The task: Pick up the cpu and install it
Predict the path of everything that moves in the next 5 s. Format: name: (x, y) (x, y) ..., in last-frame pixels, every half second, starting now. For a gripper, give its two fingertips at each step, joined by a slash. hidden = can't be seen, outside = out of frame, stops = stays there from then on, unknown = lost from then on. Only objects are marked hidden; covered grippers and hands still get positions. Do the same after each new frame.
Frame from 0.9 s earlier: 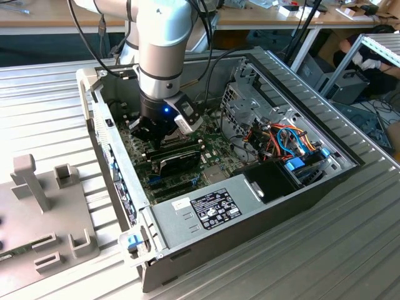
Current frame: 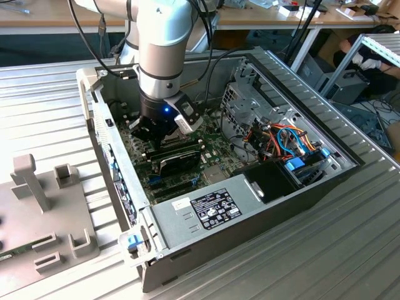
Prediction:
gripper: (158, 144)/(158, 144) (158, 143)/(158, 143) (158, 141)/(158, 142) (158, 138)/(158, 138) (159, 134)/(159, 134) (159, 129)/(159, 130) (159, 128)/(159, 128) (164, 127)/(164, 127) (172, 126)/(172, 126) (175, 124)/(175, 124) (173, 120)/(173, 120)

